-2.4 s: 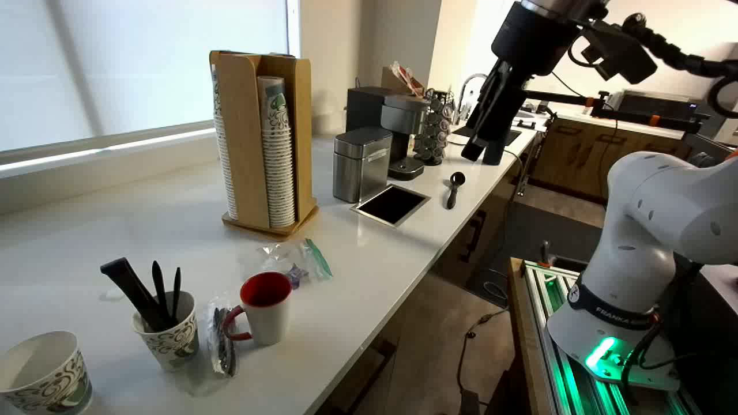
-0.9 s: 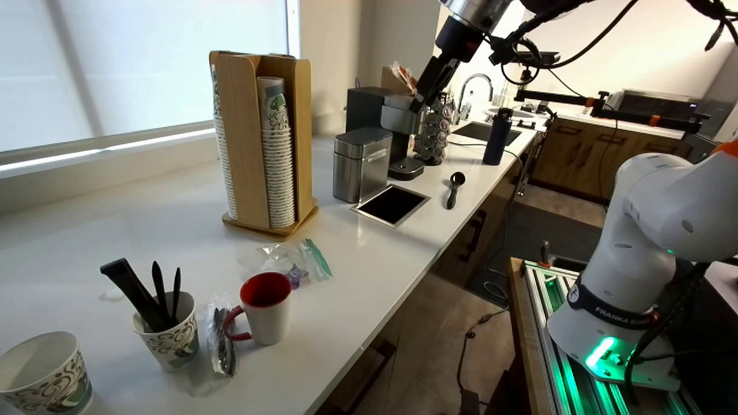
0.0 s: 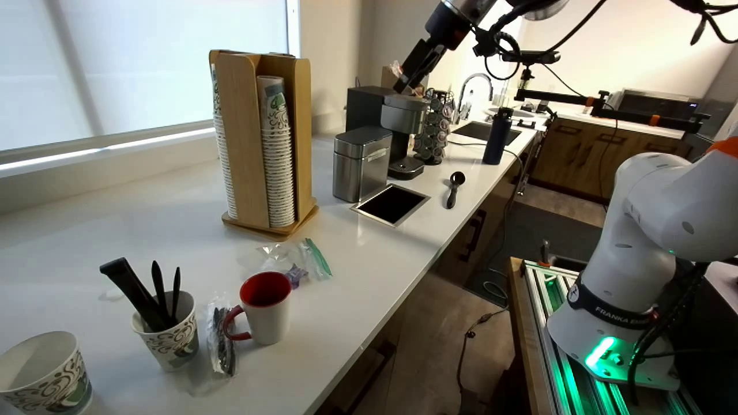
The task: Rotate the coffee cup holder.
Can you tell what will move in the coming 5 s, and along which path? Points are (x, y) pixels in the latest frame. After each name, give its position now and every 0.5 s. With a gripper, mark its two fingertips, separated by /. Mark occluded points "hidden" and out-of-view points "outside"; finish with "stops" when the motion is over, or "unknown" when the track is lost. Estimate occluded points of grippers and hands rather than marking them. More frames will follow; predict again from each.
gripper: (410, 88)/(398, 93) (373, 71)/(362, 72) (367, 61)/(353, 61) (356, 58)/(346, 59) (354, 55)/(346, 56) (336, 60)/(330, 62) (329, 67)/(321, 70) (316, 72)/(310, 74) (315, 71)/(309, 74) (305, 67)/(300, 71) (315, 66)/(312, 69)

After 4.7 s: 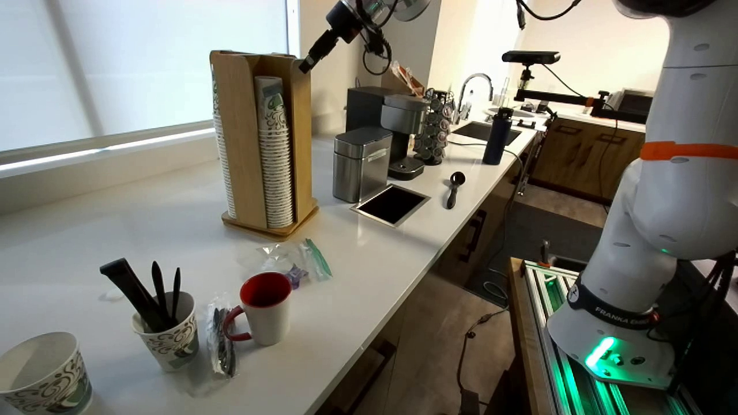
gripper: (307, 69)/(303, 72) (314, 60)/(312, 61) (326, 68)/(318, 71) (327, 65)/(316, 68) (315, 78)/(303, 82) (309, 85)/(297, 89) (298, 78)/(287, 82) (279, 68)/(268, 69) (295, 51)/(277, 52) (306, 61)/(285, 62) (307, 56)/(286, 56)

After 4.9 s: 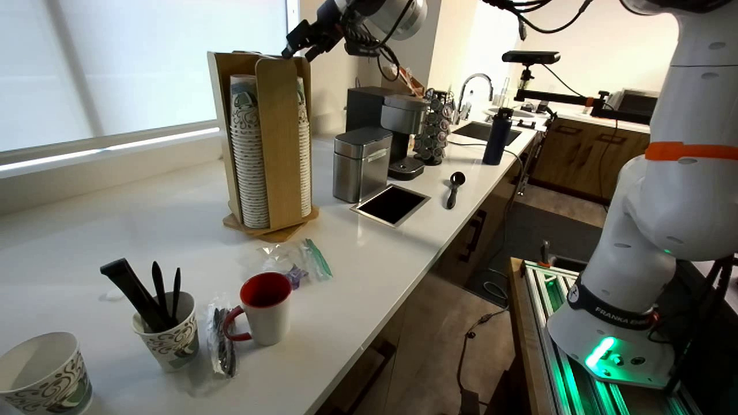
gripper: (306, 59)/(285, 58) (334, 32)/(315, 32) (354, 39)/(345, 51) (340, 51)/(341, 73) (328, 50)/(337, 77) (320, 46)/(336, 75) (320, 41)/(340, 71) (306, 46)/(331, 74) (302, 50)/(328, 77) (294, 62)/(318, 85) (287, 63)/(305, 80)

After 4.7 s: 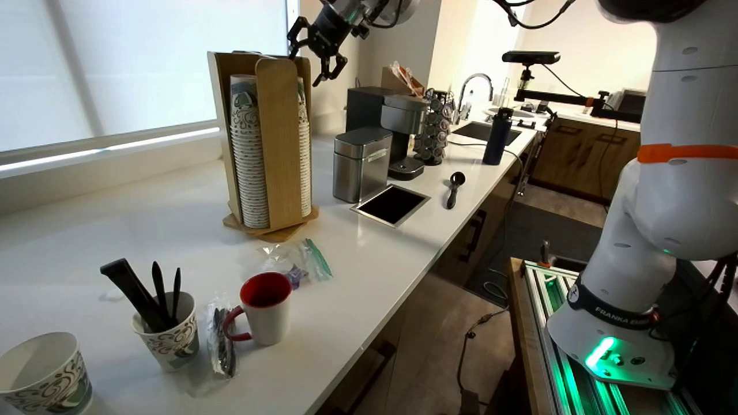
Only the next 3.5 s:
patterned paper cup: (292, 100) (292, 100) (292, 100) (292, 100) (292, 97) (293, 74) (277, 26) (310, 64)
gripper: (289, 63)/(314, 85) (288, 63)/(306, 79) (295, 72)/(309, 83) (297, 80)/(305, 85) (302, 82)/(304, 83) (304, 52)/(306, 54) (307, 10)/(309, 12) outside

